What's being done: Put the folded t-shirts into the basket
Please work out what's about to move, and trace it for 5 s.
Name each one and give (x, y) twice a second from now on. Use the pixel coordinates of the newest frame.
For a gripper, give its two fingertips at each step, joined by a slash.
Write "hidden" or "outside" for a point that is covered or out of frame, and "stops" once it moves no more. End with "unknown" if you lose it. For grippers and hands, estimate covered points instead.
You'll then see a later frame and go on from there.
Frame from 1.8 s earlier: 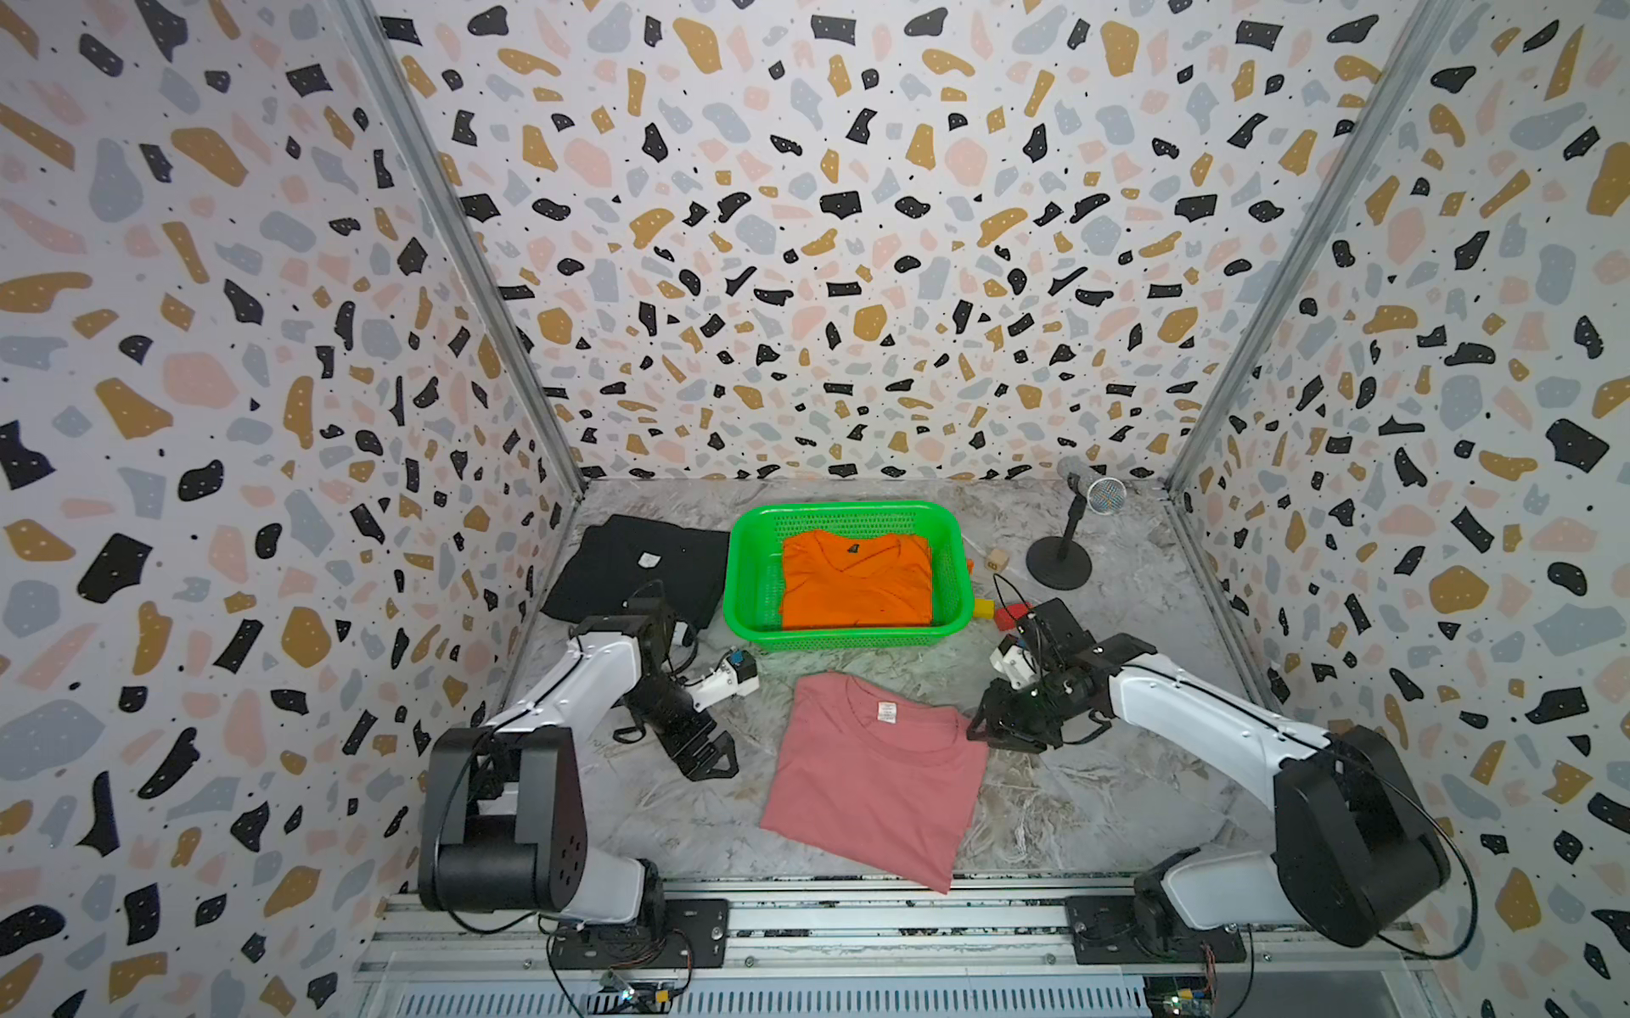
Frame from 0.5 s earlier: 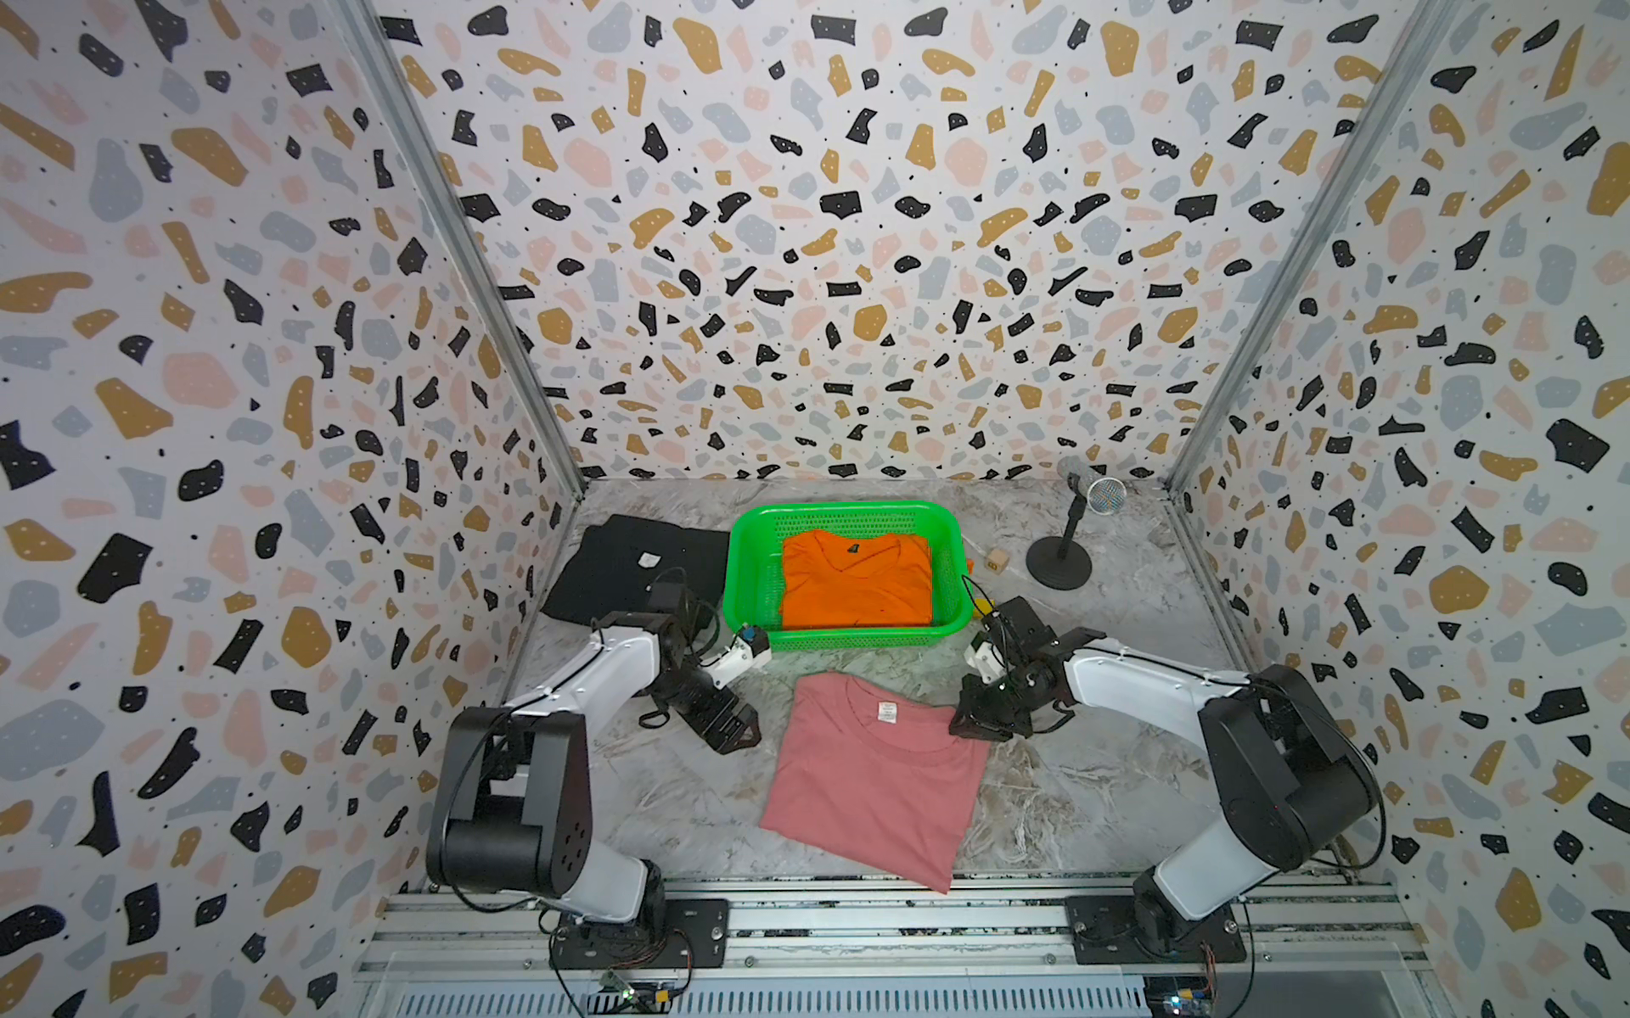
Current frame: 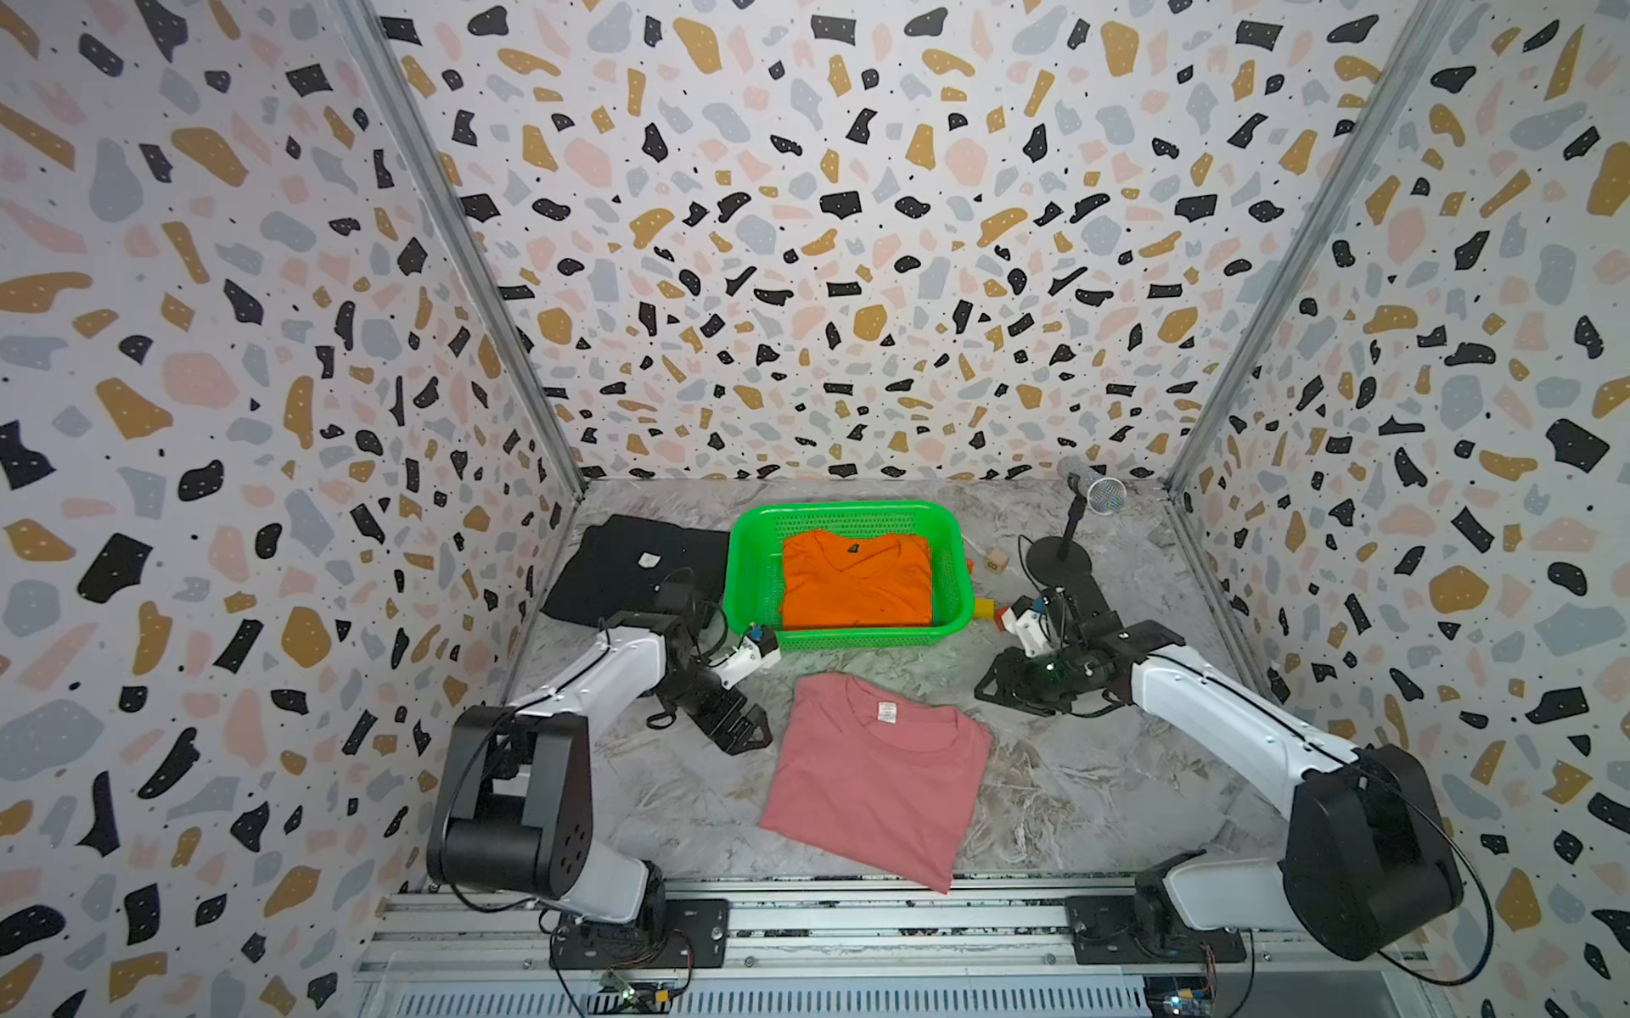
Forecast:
robot's left gripper: (732, 707)/(768, 742) (750, 712)/(778, 753) (798, 706)/(807, 759) (879, 674)/(888, 732) (936, 662)/(937, 720) (954, 684)/(946, 734) (951, 717)/(947, 727) (945, 731)/(944, 733) (947, 730)/(946, 732) (948, 731)/(947, 733) (956, 717)/(939, 748)
robot's right gripper: (974, 696)/(994, 701) (989, 738)/(1006, 749) (972, 729)/(984, 739) (971, 726)/(972, 727) (972, 715)/(973, 716) (974, 715)/(975, 715) (981, 718)/(984, 718) (977, 724)/(1000, 727) (957, 727)/(968, 727) stops

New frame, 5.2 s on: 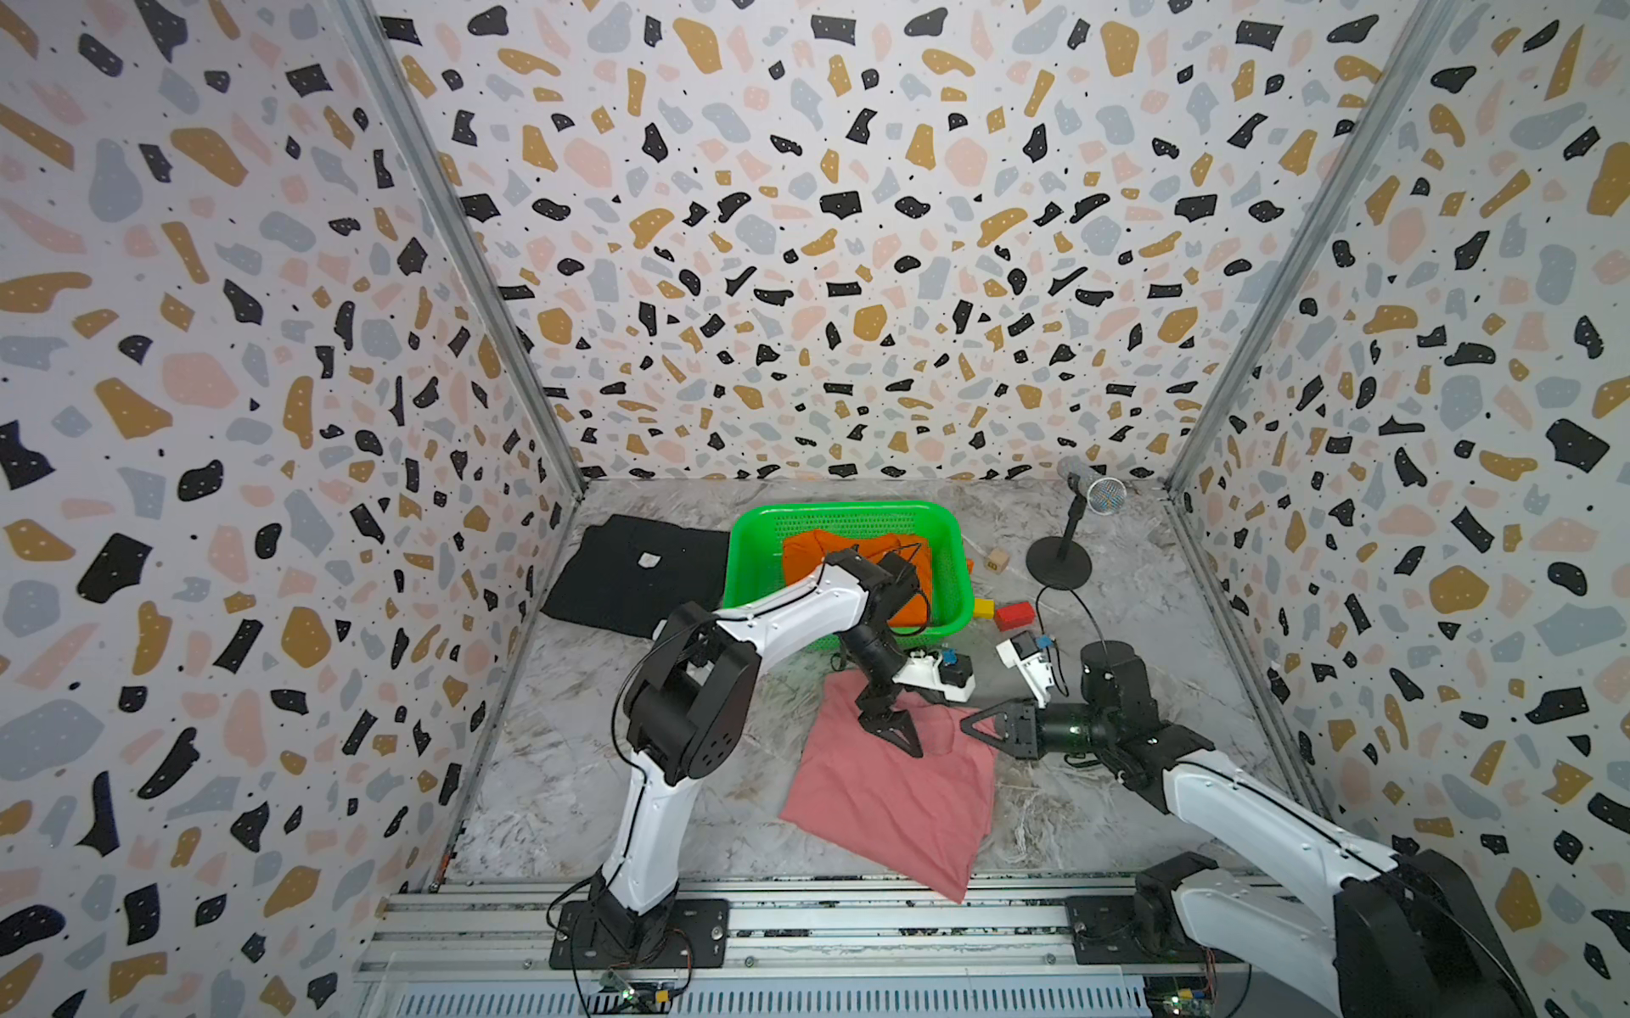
pink folded t-shirt: (891, 779) (894, 784) (898, 790) (902, 794) (903, 797) (904, 799) (914, 771) (881, 636) (873, 610) (865, 583) (862, 570)
robot's left gripper: (945, 712)/(919, 754) (910, 683)/(871, 731) (893, 676)/(846, 718) (904, 669)/(857, 710) (893, 683)/(865, 706) (872, 701)/(870, 702) (858, 682)/(857, 684) (796, 607)/(796, 609) (787, 538)/(787, 540) (798, 522)/(798, 525) (802, 531)/(802, 533)
robot's right gripper: (963, 724)/(964, 724) (951, 734)/(952, 732) (958, 757)/(959, 753) (957, 762)/(958, 758) (958, 762)/(959, 758) (964, 761)/(965, 757) (970, 720)/(972, 717) (946, 579)/(949, 577) (910, 509)/(912, 508) stops

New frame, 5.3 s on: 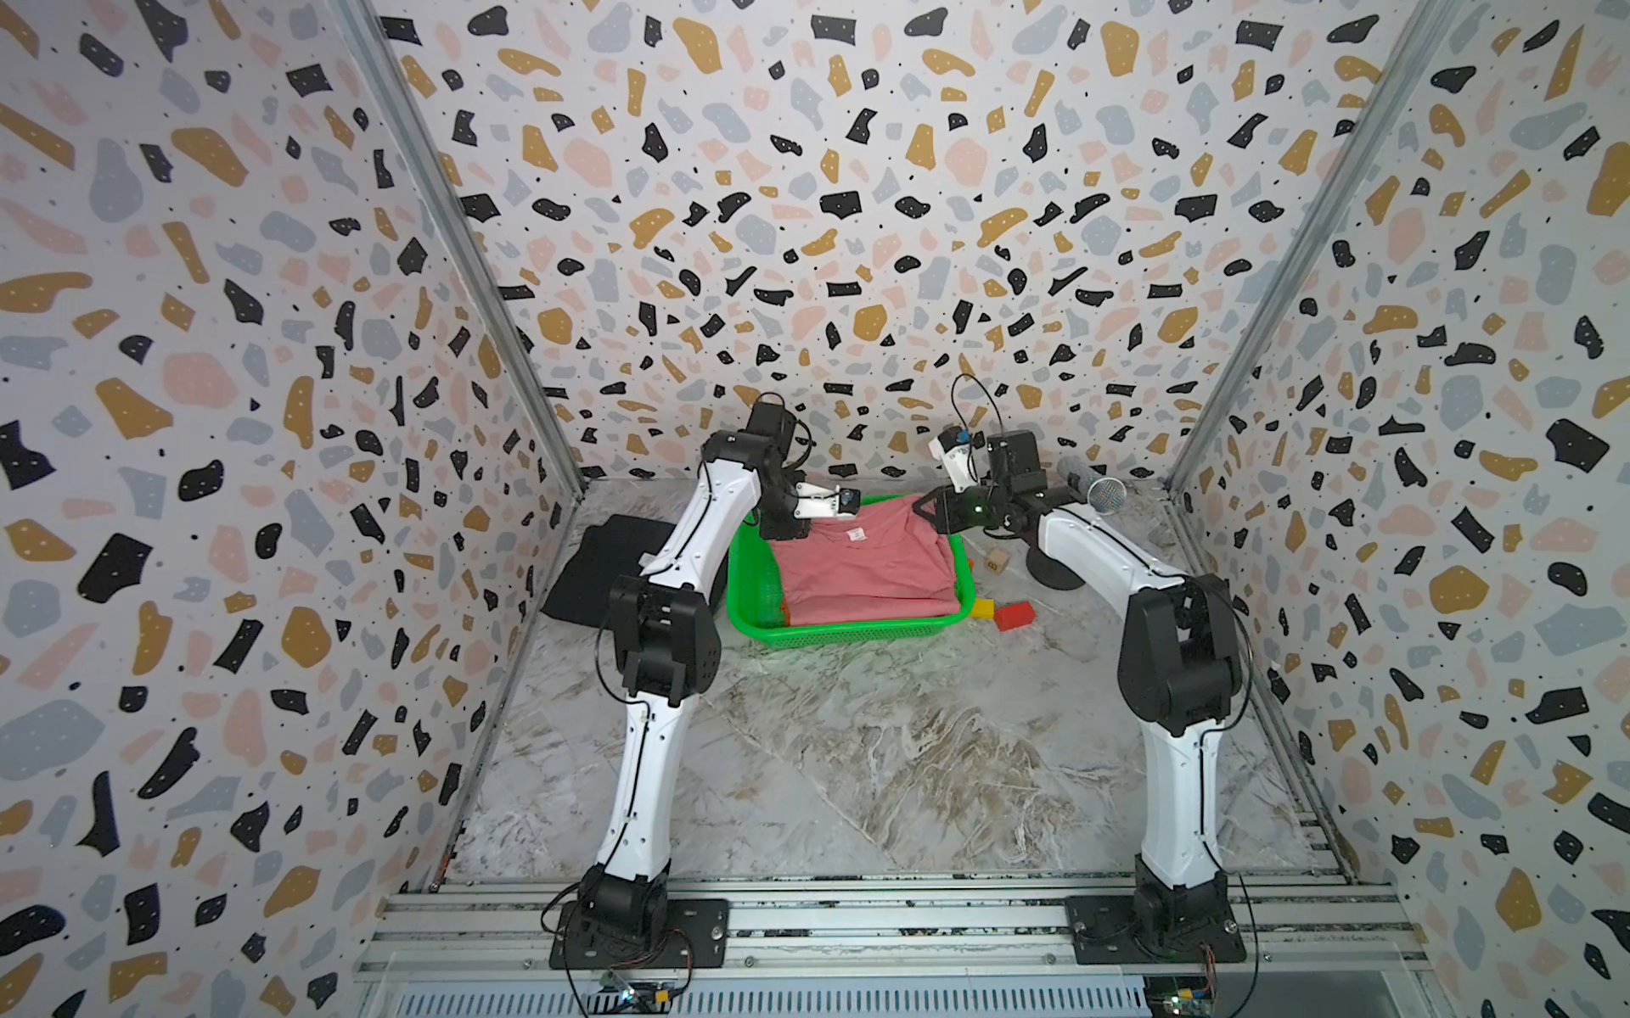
black folded t-shirt: (637, 575) (637, 575) (637, 575) (638, 576) (639, 577) (640, 585) (644, 619) (648, 653) (665, 691) (690, 733) (716, 774)
robot's left gripper: (808, 525)/(807, 527) (810, 526)/(810, 528) (803, 482)/(811, 524) (737, 514)/(781, 529) (634, 565)/(680, 565) (624, 603)/(662, 606) (642, 672)/(678, 674) (625, 721)/(666, 726) (550, 650)/(605, 649) (546, 658)/(601, 648) (558, 666)/(610, 655)
robot's right gripper: (915, 505)/(918, 504) (913, 511)/(916, 510) (924, 501)/(944, 496) (927, 517)/(950, 514) (957, 578)/(986, 578) (941, 582)/(969, 579) (920, 587)/(946, 584) (881, 653)/(905, 636) (716, 705)/(727, 658) (700, 717)/(702, 697) (800, 802)/(793, 785)

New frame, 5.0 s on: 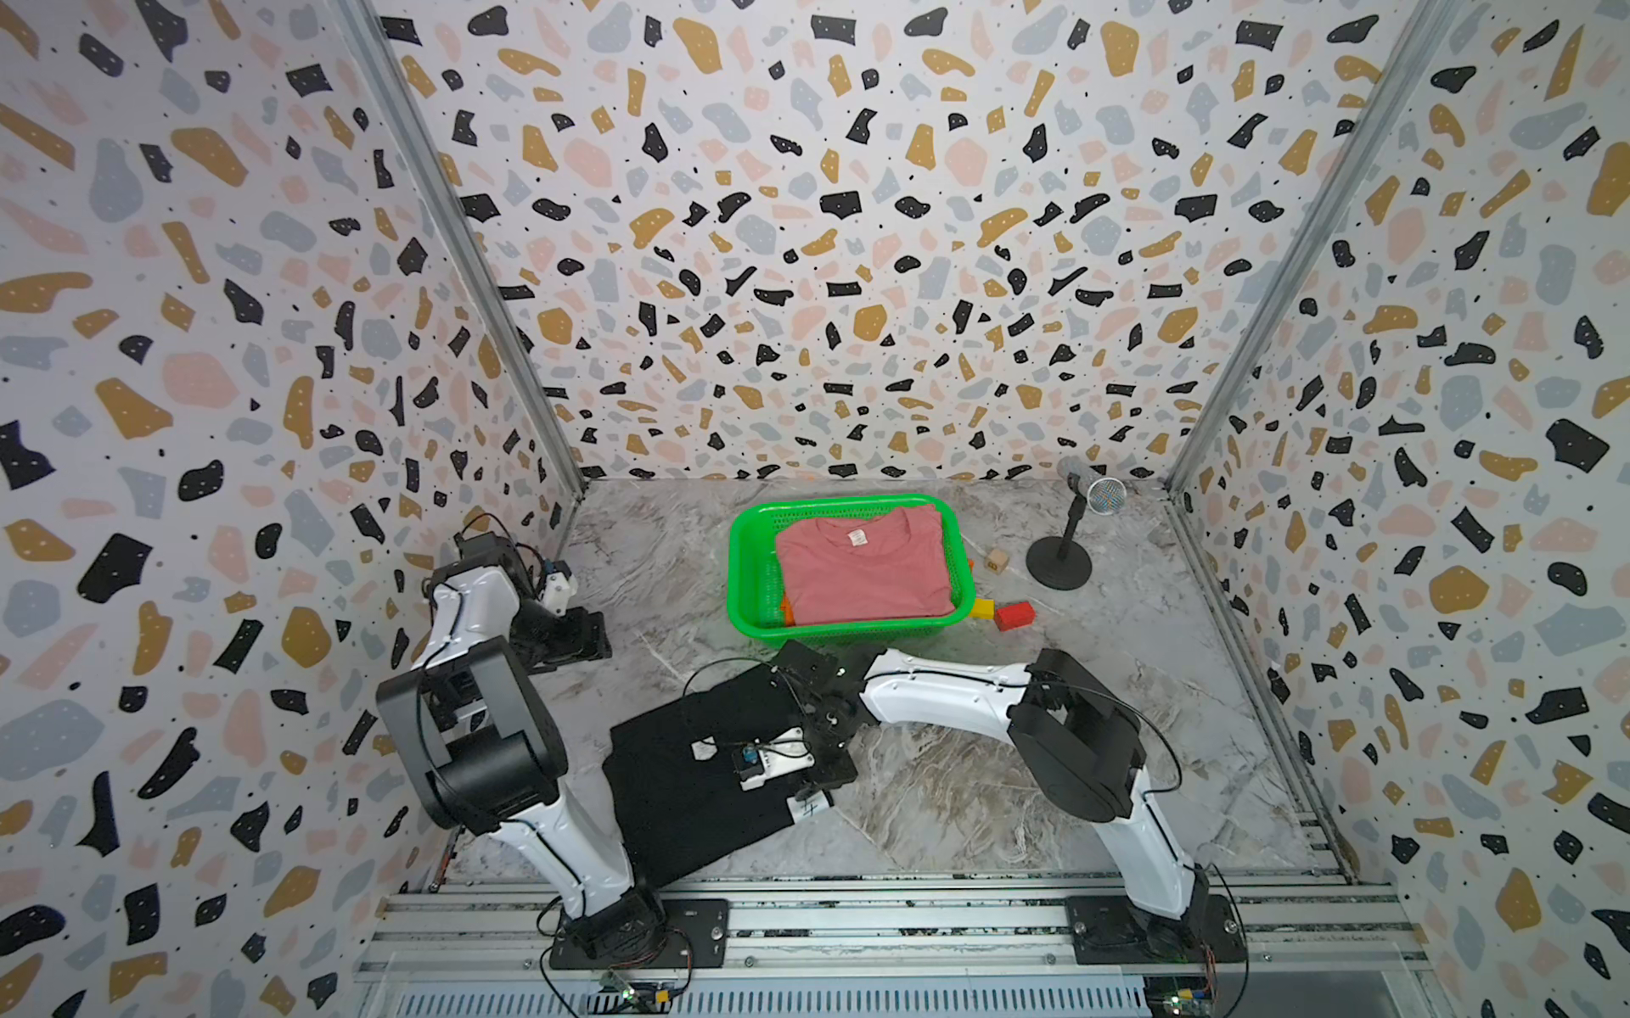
black folded t-shirt: (716, 774) (754, 779) (780, 783) (797, 785) stops
robot's left gripper: (558, 666)/(610, 655) (583, 681)/(630, 676) (601, 691)/(645, 696) (612, 703)/(652, 711) (655, 702)/(681, 726) (694, 715)/(704, 762) (712, 698)/(716, 750) (713, 705)/(714, 758) (714, 708)/(713, 761) (727, 702)/(719, 758) (755, 708)/(734, 763)
robot's right gripper: (800, 802)/(793, 785) (910, 815)/(909, 795) (866, 774)/(861, 747) (846, 782)/(839, 760) (909, 816)/(900, 786) (905, 772)/(919, 721) (884, 758)/(902, 708) (881, 752)/(897, 696) (879, 761)/(888, 705) (881, 748)/(881, 736) (880, 759)/(884, 718)

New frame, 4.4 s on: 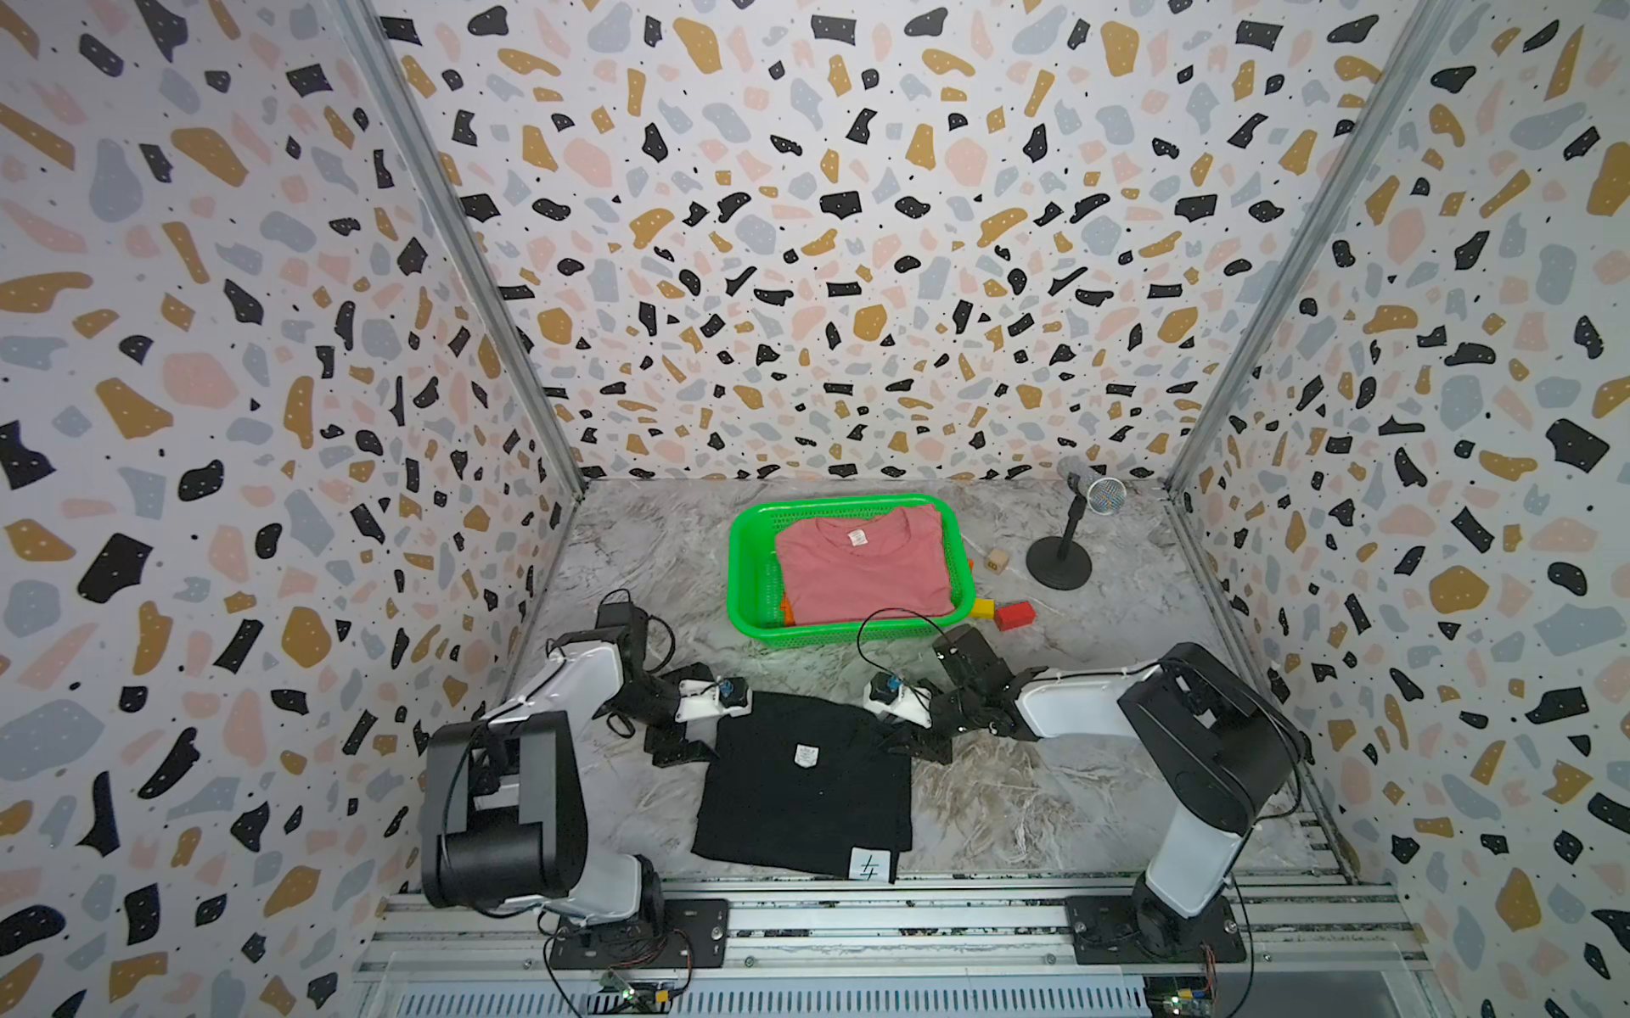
robot's left gripper: (721, 704)/(716, 759) (751, 713)/(731, 769) (757, 694)/(736, 748) (760, 693)/(738, 746) (769, 682)/(748, 733) (769, 682)/(748, 733) (769, 679)/(747, 730) (772, 694)/(745, 744) (774, 683)/(745, 732) (780, 689)/(747, 735) (762, 714)/(751, 728)

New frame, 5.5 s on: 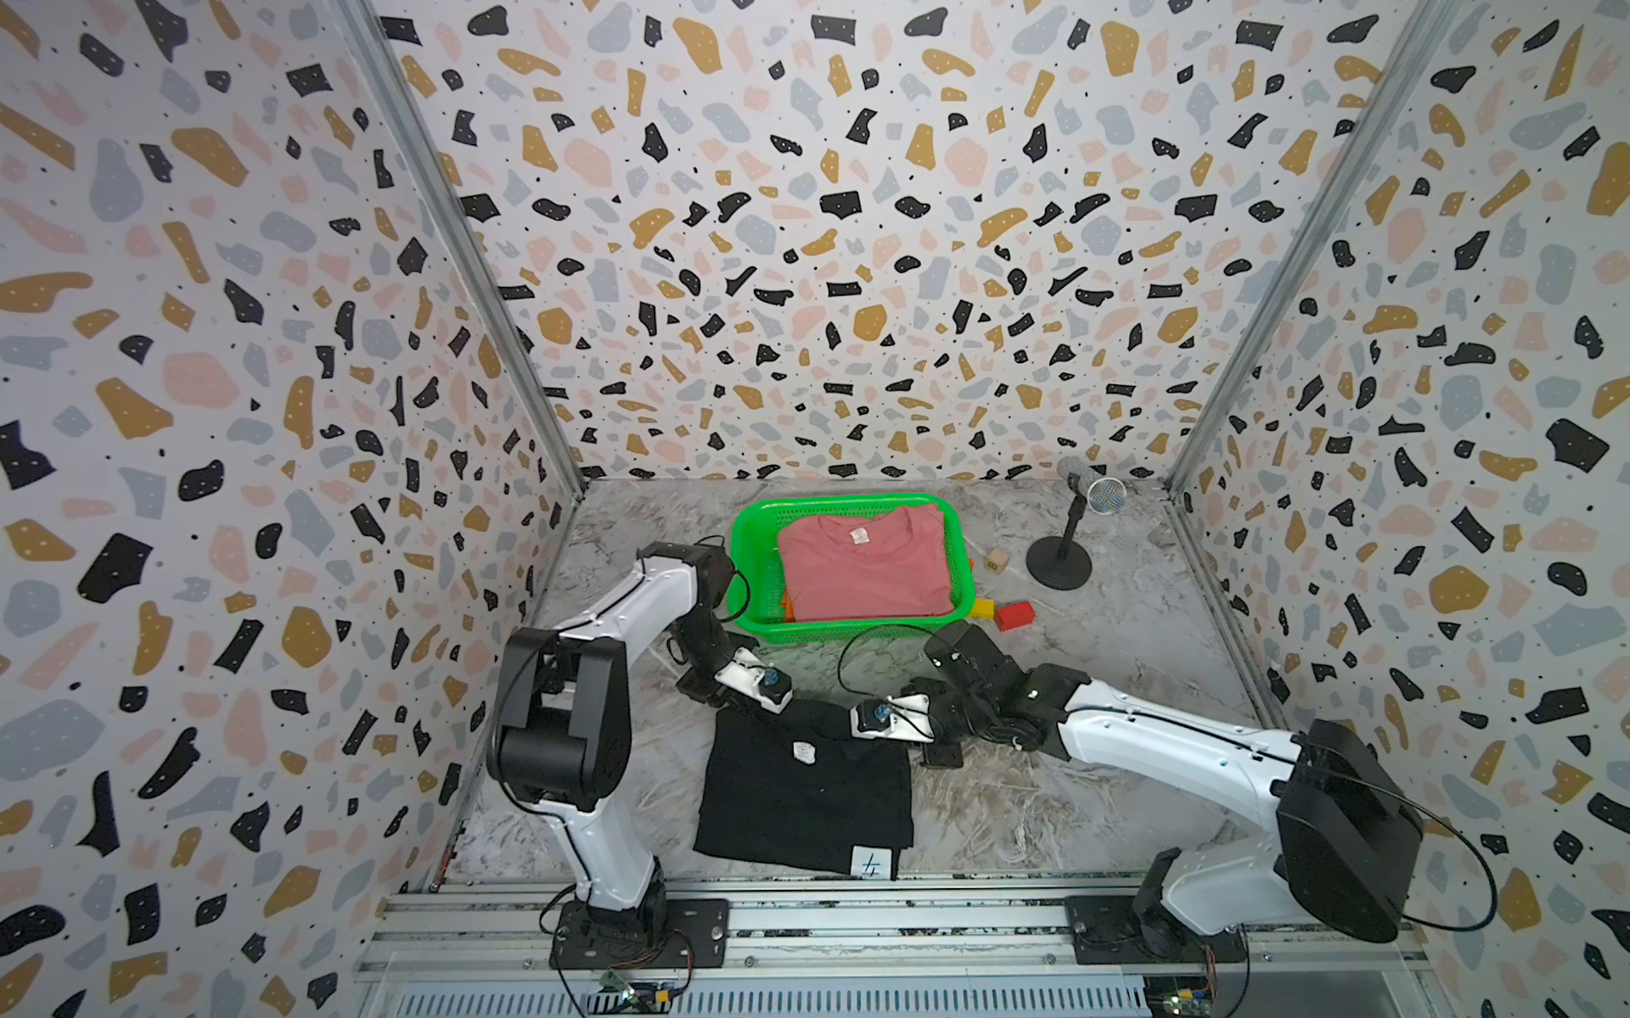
black folded t-shirt: (805, 786) (826, 640) (851, 597) (857, 581) (858, 565) stops
robot's left gripper: (749, 712)/(747, 714) (753, 607)/(753, 609) (793, 548)/(792, 550) (811, 527)/(811, 529) (813, 524)/(813, 526) (796, 480)/(811, 532) (702, 411)/(762, 446) (654, 619)/(716, 623) (671, 626)/(732, 633) (666, 636)/(729, 643) (661, 635)/(725, 640)
robot's right gripper: (881, 742)/(881, 735) (890, 599)/(892, 593) (914, 551)/(918, 547) (926, 522)/(929, 518) (922, 521)/(925, 517) (922, 510)/(964, 483) (981, 460)/(1049, 442) (1071, 605)/(1146, 595) (1067, 654)/(1134, 648) (1076, 624)/(1141, 625) (1075, 629)/(1140, 630)

